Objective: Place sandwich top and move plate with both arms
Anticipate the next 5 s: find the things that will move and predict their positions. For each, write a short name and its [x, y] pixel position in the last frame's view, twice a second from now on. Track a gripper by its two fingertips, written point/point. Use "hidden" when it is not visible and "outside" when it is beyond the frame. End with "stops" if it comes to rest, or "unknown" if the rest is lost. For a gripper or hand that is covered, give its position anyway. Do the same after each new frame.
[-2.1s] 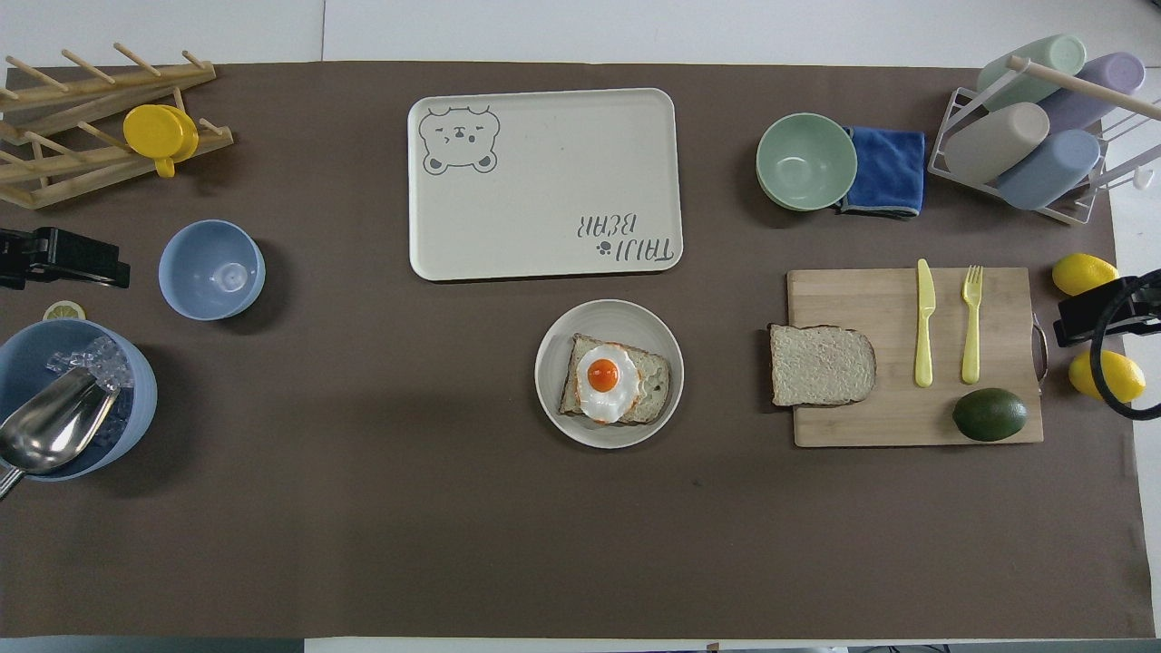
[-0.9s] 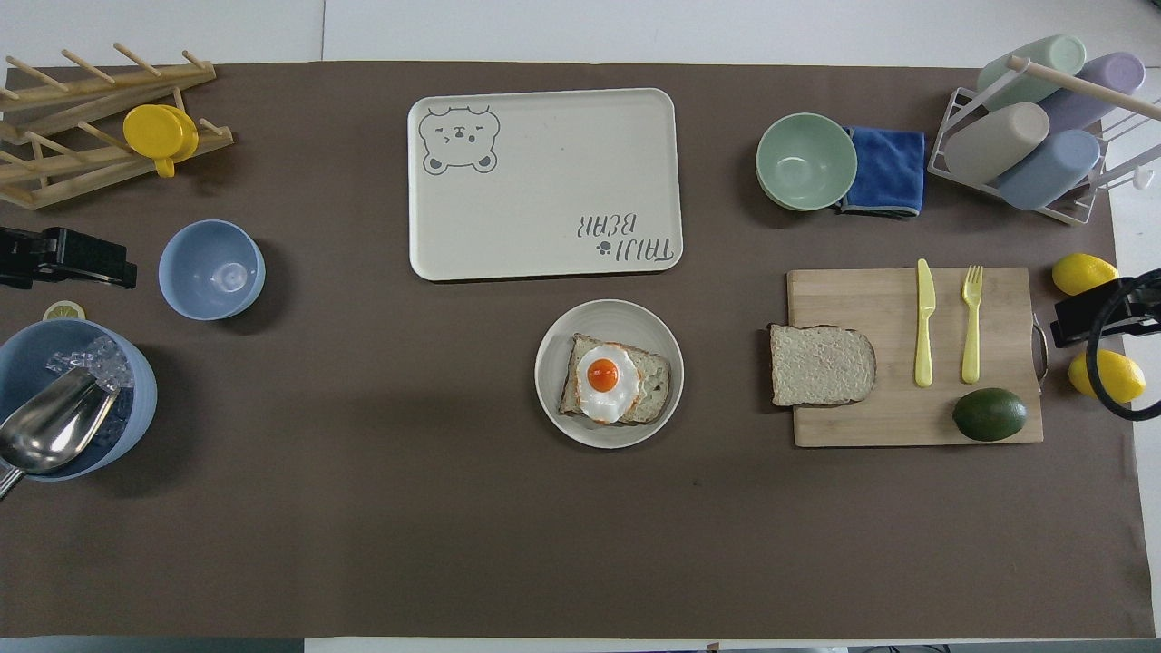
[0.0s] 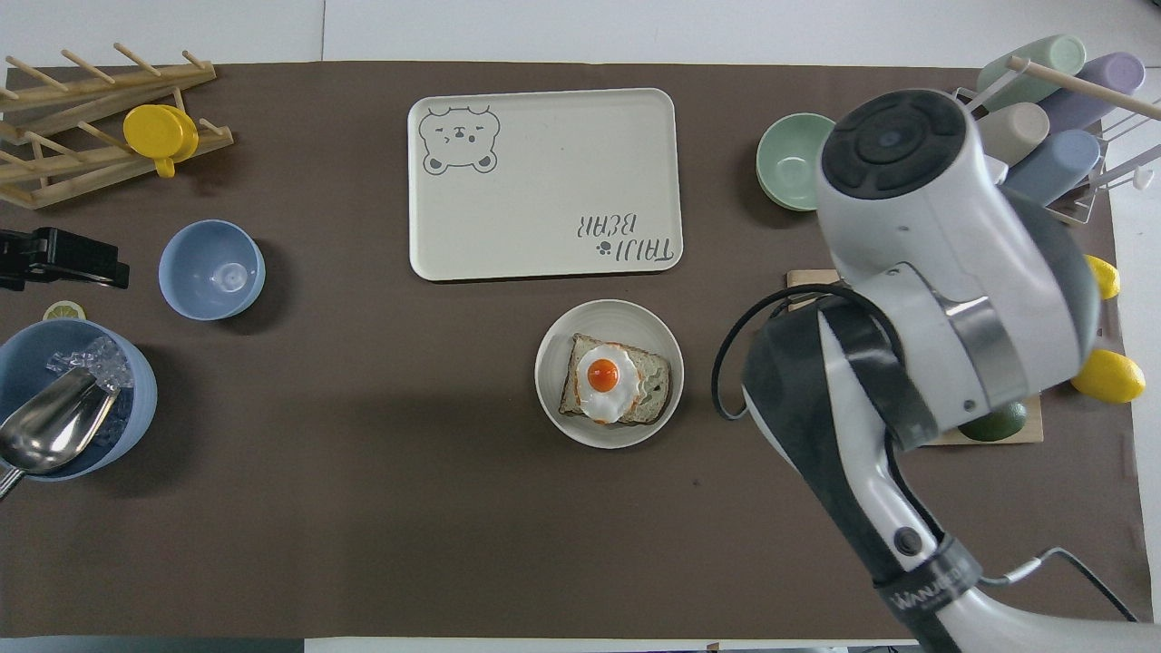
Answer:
plain bread slice: hidden [822, 365] [822, 365] [822, 365] [822, 365] [822, 365] [835, 368] [837, 361] [759, 388] [701, 392] [657, 385]
robot's right gripper: [960, 306]/[865, 331] [851, 299]/[786, 322] [834, 308]/[770, 319] [814, 332]/[754, 327] [818, 344]/[758, 339] [818, 349]/[766, 346] [801, 351]/[793, 351] [790, 342]/[785, 343] [716, 367]/[711, 369] [638, 377]/[635, 379] [606, 377]/[603, 379]

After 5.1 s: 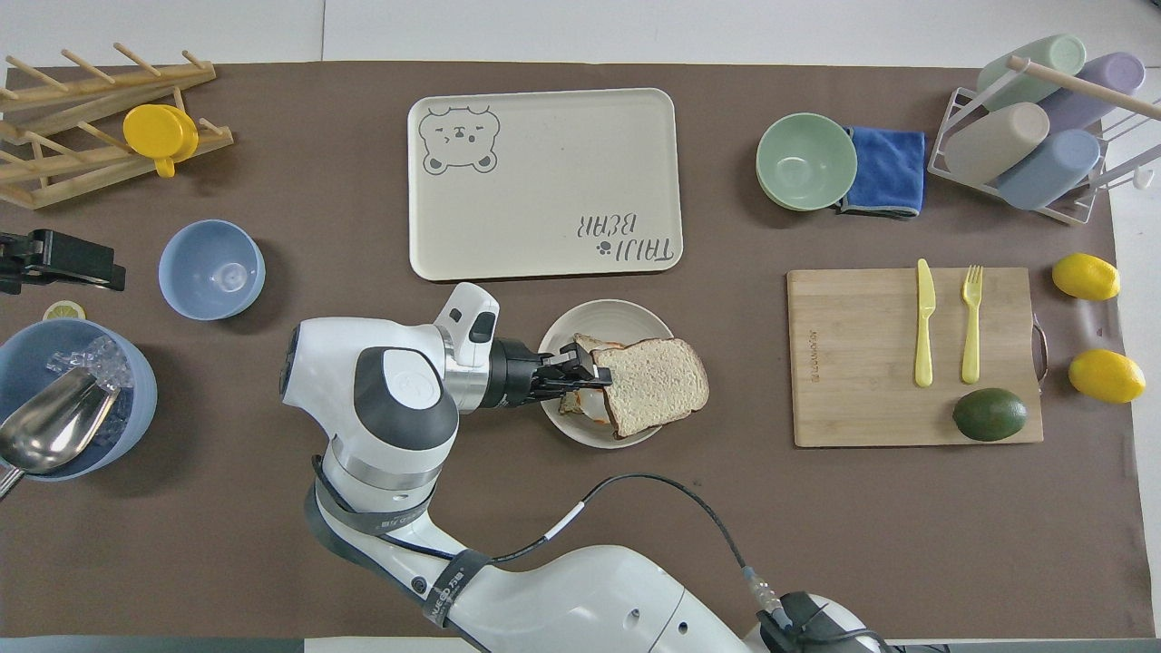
plain bread slice: [651, 385] [632, 389] [614, 389] [613, 380] stops
robot's left gripper: [111, 277]/[13, 282] [46, 280]/outside [34, 281]/outside [34, 281]/outside [34, 281]/outside [34, 281]/outside [101, 278]/[8, 289] [324, 289]/[246, 297] [486, 322]/[419, 329] [538, 345]/[479, 356] [552, 359]/[499, 367]
robot's right gripper: [602, 379]/[599, 381] [584, 381]/[580, 382] [571, 378]/[568, 379] [576, 358]/[572, 359] [581, 360]/[558, 361] [608, 334]/[549, 333] [738, 247]/[651, 248] [1038, 215]/[931, 226] [1157, 278]/[1049, 286] [1123, 322]/[1023, 330] [1157, 360]/[1051, 369]

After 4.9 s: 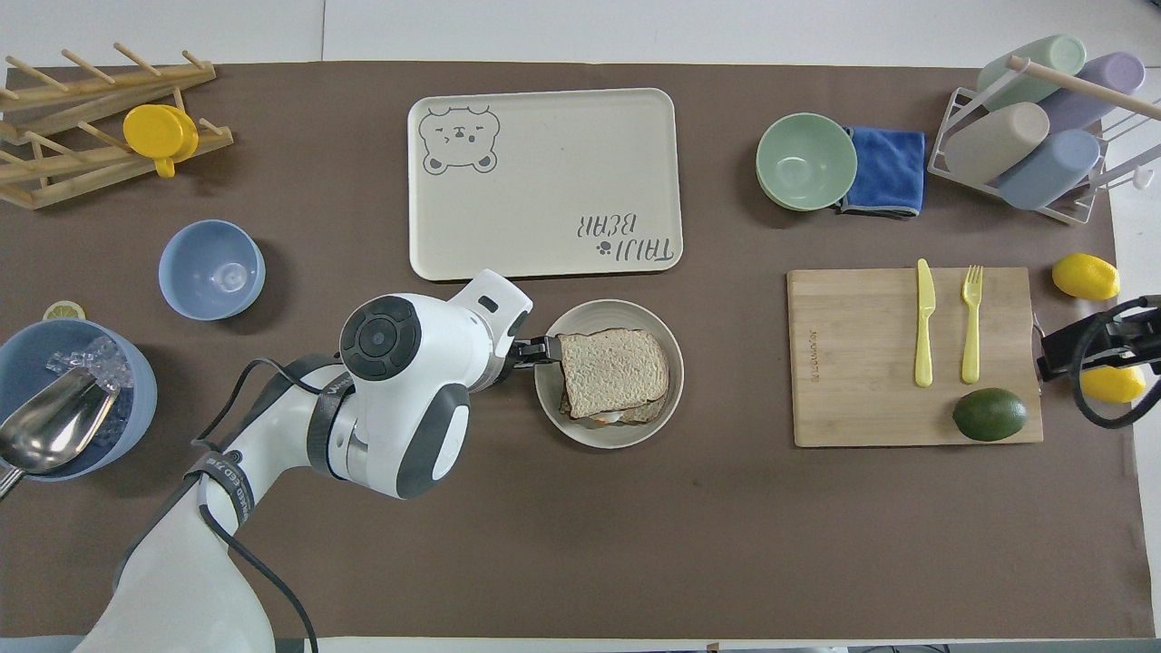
plain bread slice: [613, 372] [615, 372] [613, 370] [613, 366] [584, 307] [535, 211] [523, 183] [515, 163] stops
round white plate: [610, 374] [610, 374] [610, 374] [608, 370] [580, 314] [536, 222] [525, 194] [516, 174] stops
egg-topped bread slice: [615, 381] [615, 381] [615, 381] [613, 377] [588, 323] [545, 233] [534, 204] [526, 183] stops
fried egg: [608, 383] [608, 383] [608, 383] [606, 379] [582, 325] [538, 233] [528, 204] [521, 183] stops
robot's left gripper: [547, 353]/[494, 362] [556, 368]/[509, 374] [540, 374]/[534, 374] [540, 377]/[538, 377] [510, 336]/[508, 337] [459, 248]/[458, 249] [462, 209]/[460, 210] [453, 205]/[451, 206] [460, 205]/[434, 222] [371, 164]/[316, 200] [293, 178]/[220, 208]
robot's right gripper: outside/[1056, 378] [1127, 357]/[1026, 364] stops

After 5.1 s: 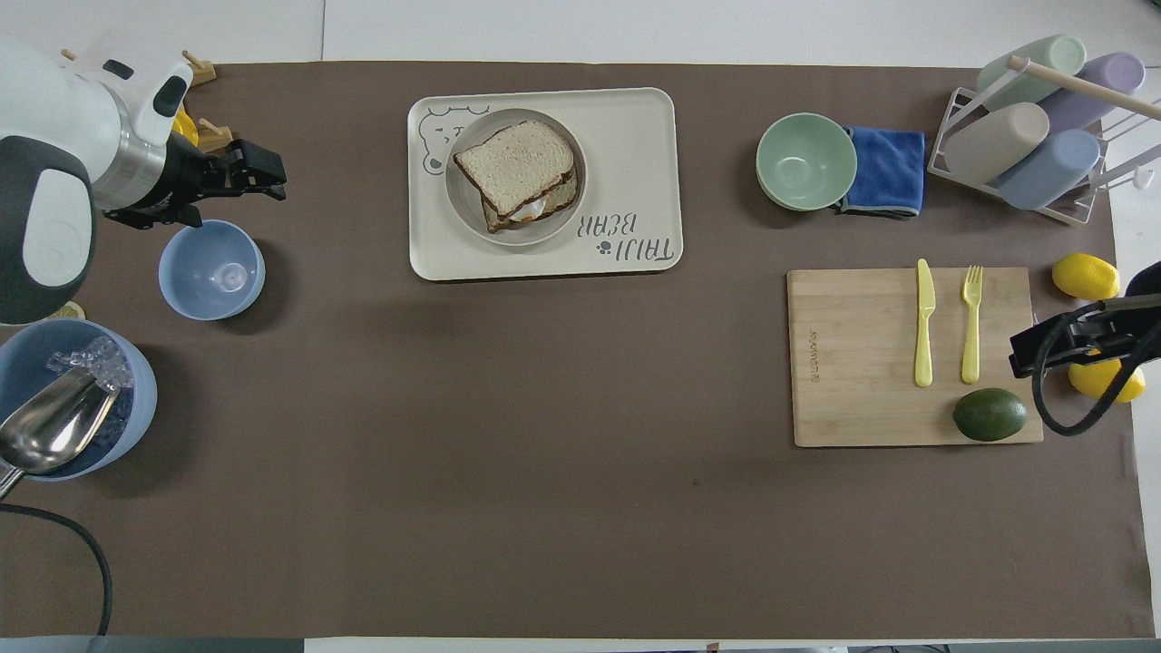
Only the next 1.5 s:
robot's left gripper: [283, 183]/[208, 211] [175, 233]/[85, 251] [175, 279]/[81, 289] [163, 281]/[63, 285]

